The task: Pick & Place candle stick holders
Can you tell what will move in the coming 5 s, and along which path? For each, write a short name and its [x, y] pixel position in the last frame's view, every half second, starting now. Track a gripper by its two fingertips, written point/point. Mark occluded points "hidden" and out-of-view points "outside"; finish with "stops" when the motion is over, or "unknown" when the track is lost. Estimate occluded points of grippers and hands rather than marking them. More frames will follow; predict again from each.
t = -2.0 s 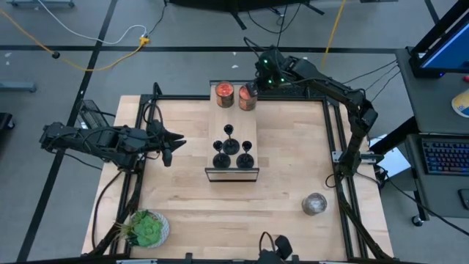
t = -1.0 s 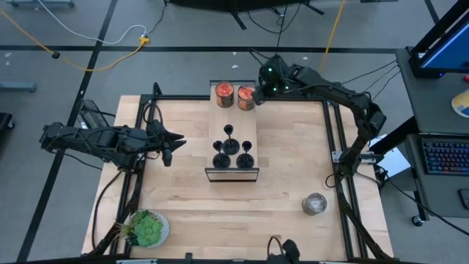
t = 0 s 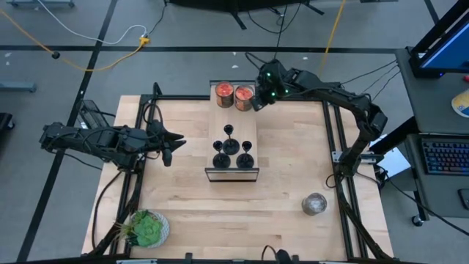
robot's right gripper: [253, 101]/[253, 101] [251, 99]/[251, 99] [295, 132]/[295, 132] [321, 169]/[321, 169] [326, 191]/[327, 191] [322, 195]/[328, 192] [321, 197]/[328, 193] [320, 201]/[326, 198] [321, 200]/[323, 199] [322, 199]/[322, 199] [318, 197]/[318, 197]

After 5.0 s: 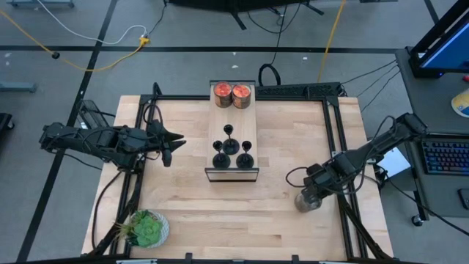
silver glass candle holder: [308, 201] [295, 185] [286, 160] [273, 132] [257, 117] [244, 110] [240, 111] [237, 112] stops
robot's right gripper: [318, 197]/[318, 197] [306, 184]/[306, 184] [299, 157]/[299, 157] [285, 126]/[285, 126] [267, 104]/[267, 104] [254, 103]/[254, 103] [247, 102]/[247, 102] [245, 103]/[245, 103] [242, 104]/[242, 103] [238, 101]/[239, 100] [254, 111]/[254, 111]

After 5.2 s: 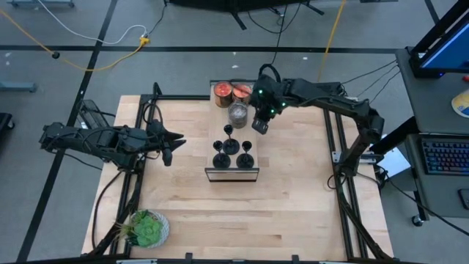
robot's left gripper: [184, 136]/[186, 141] [184, 136]/[186, 140] [184, 136]/[186, 140] [184, 136]/[186, 140] [184, 136]/[186, 140] [184, 137]/[186, 141] [185, 137]/[187, 142] [187, 141]/[188, 146] [189, 145]/[189, 150] [171, 139]/[171, 144] [169, 138]/[169, 144]
robot's right gripper: [254, 118]/[254, 118] [247, 119]/[247, 119] [246, 114]/[246, 114] [239, 123]/[239, 123] [236, 117]/[236, 117] [245, 118]/[245, 118] [278, 104]/[278, 103] [290, 109]/[291, 109] [297, 124]/[297, 123] [315, 122]/[315, 122] [312, 125]/[312, 125]

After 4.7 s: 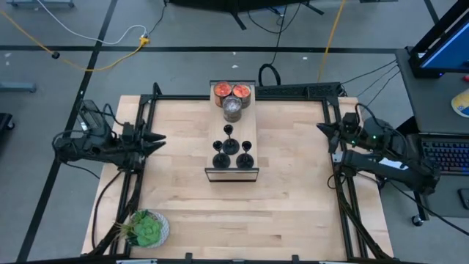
robot's left gripper: [167, 137]/[167, 143] [173, 141]/[173, 146] [173, 141]/[173, 147] [176, 144]/[176, 150] [182, 149]/[182, 154] stops
robot's right gripper: [317, 124]/[317, 124] [312, 125]/[312, 125] [305, 129]/[305, 129] [302, 131]/[302, 131] stops

